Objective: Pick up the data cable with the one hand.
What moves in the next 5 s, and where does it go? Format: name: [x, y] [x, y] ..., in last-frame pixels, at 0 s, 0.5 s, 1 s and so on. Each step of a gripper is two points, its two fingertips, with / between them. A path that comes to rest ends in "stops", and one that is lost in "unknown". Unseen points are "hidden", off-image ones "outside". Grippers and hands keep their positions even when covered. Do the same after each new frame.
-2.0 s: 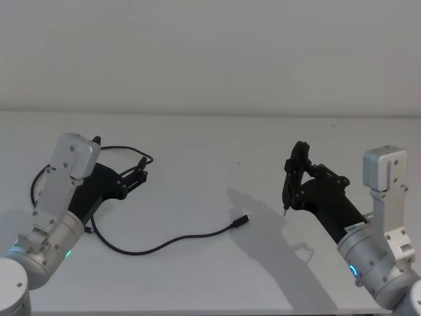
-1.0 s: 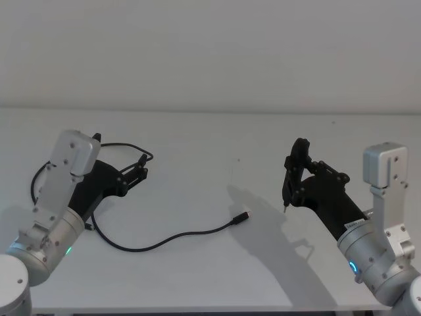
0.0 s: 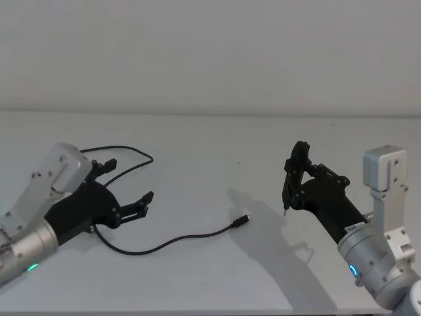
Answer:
robot's left gripper: [116, 159]/[151, 191] [122, 174]/[146, 212] [136, 186]/[155, 226] [148, 195]/[165, 235] [160, 200]/[178, 236] [170, 203]/[188, 237] [175, 204]/[193, 238] [175, 207]/[193, 240] [177, 211]/[192, 239] [178, 214]/[190, 236] [179, 216]/[189, 234]

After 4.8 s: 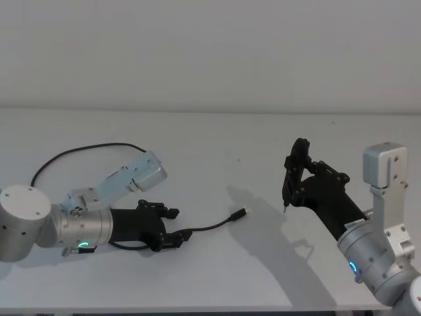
black data cable: [118, 197] [117, 197] [117, 198] [116, 199] [116, 197] [115, 196] [116, 195] [119, 192] [123, 190] stops
black test pen: [294, 171] [294, 171] [294, 173] [294, 174] [294, 174] [294, 174] [295, 169] [297, 158] [299, 147] [295, 147] [290, 147]
robot's left gripper: [179, 215]/[190, 235] [179, 217]/[188, 233] [179, 218]/[187, 232] [180, 220]/[186, 230] [180, 221]/[184, 229] [180, 224]/[182, 226] [181, 222]/[183, 224] [190, 212]/[191, 215] [195, 209]/[196, 212] stops
robot's right gripper: [288, 160]/[300, 156] [288, 160]/[300, 156] [288, 160]/[300, 156] [288, 160]/[300, 156] [288, 160]/[300, 156] [288, 160]/[300, 156] [289, 157]/[301, 154] [293, 139]/[306, 136] [297, 131]/[309, 129] [294, 131]/[305, 129] [289, 130]/[300, 129]

